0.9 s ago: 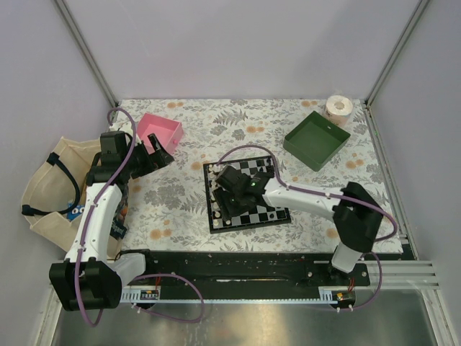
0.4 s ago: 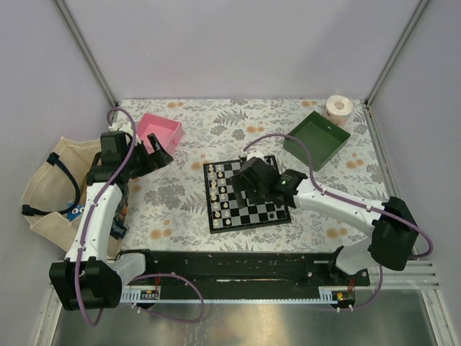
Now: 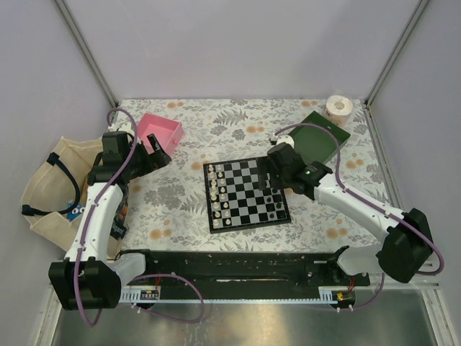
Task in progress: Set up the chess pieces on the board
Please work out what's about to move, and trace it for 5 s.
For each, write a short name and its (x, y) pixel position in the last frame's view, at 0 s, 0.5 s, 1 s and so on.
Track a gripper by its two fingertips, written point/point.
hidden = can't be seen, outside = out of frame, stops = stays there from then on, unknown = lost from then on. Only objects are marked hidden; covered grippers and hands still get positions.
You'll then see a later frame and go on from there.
robot's left gripper: (148, 167)/(170, 158) (154, 171)/(177, 162) (164, 168)/(188, 159) (168, 166)/(192, 159) (165, 164)/(189, 157) (164, 164)/(188, 158) (164, 164)/(188, 158) (164, 165)/(189, 159) stops
robot's right gripper: (262, 182)/(286, 178) (291, 177)/(315, 180) (297, 173)/(318, 181) (244, 191)/(258, 189) (225, 202)/(236, 200) (224, 204)/(231, 202) (225, 204)/(228, 203) stops

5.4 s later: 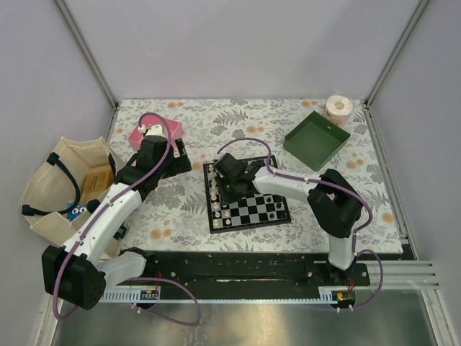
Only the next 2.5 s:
robot's left gripper: (165, 168)/(189, 162) (165, 168)/(189, 162) (165, 169)/(189, 163) (161, 171)/(186, 164) (161, 171)/(185, 164) (155, 171)/(179, 162)
robot's right gripper: (223, 204)/(225, 203) (222, 205)/(227, 203) (219, 192)/(229, 190) (222, 191)/(231, 189) (222, 190)/(234, 187) (297, 152)/(322, 159)

